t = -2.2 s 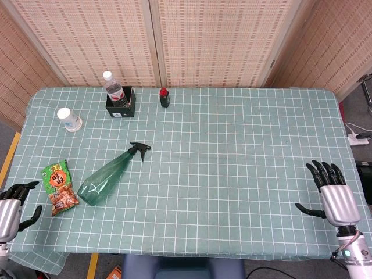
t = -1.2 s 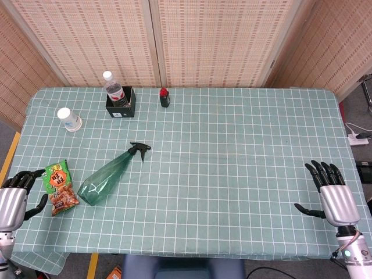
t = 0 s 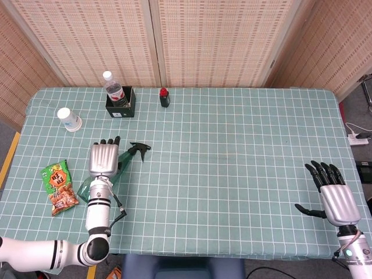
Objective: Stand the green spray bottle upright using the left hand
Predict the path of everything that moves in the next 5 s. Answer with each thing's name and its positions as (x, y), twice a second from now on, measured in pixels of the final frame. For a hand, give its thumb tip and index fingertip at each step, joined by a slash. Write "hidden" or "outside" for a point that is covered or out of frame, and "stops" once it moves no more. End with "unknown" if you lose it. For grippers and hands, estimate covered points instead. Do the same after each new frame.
green spray bottle: (109, 177) (109, 177) (109, 177) (109, 177) (109, 177) (109, 177) (109, 177) (106, 176) (103, 177) (104, 177) (115, 161)
left robot hand: (120, 163)/(119, 137) (115, 160)/(113, 135) (116, 161)/(115, 138) (121, 160)/(119, 140) (127, 159)/(121, 140) (127, 160)/(119, 144) (129, 159)/(119, 145) (127, 159)/(116, 144) (124, 160)/(114, 147) (125, 161)/(115, 149) (134, 151)/(124, 134)

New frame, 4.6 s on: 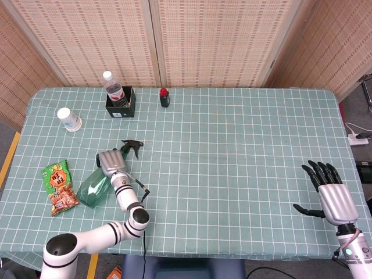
green spray bottle: (105, 177) (118, 157) (129, 142) (128, 128) (113, 118) (102, 118) (96, 123) (95, 131) (94, 135) (91, 137) (94, 138)
left robot hand: (125, 161)/(116, 149) (136, 148)/(126, 130) (143, 135)/(129, 113) (132, 119)/(113, 100) (113, 111)/(91, 94) (106, 116)/(84, 94) (100, 122)/(80, 98) (98, 128)/(79, 104) (96, 131)/(77, 108) (92, 133)/(73, 109) (95, 136)/(78, 111)
right robot hand: (294, 205)/(302, 165) (294, 205)/(302, 165) (294, 203)/(304, 164) (296, 201)/(307, 163) (298, 201)/(311, 164) (301, 201)/(316, 164) (303, 200)/(319, 164) (304, 200)/(320, 164) (304, 199)/(320, 164) (302, 197)/(319, 162) (301, 197)/(317, 162)

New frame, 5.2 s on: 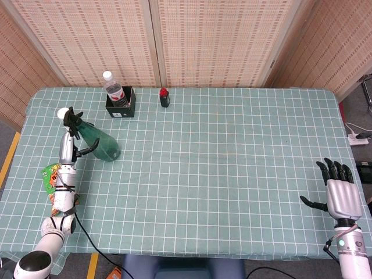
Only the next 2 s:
left robot hand: (98, 138)/(83, 113) (103, 144)/(93, 119) (103, 146)/(91, 117) (93, 145)/(78, 117) (80, 147)/(71, 122)
right robot hand: (301, 196)/(317, 162) (299, 196)/(315, 162) (298, 197)/(313, 162) (296, 197)/(310, 162) (292, 199)/(304, 162)

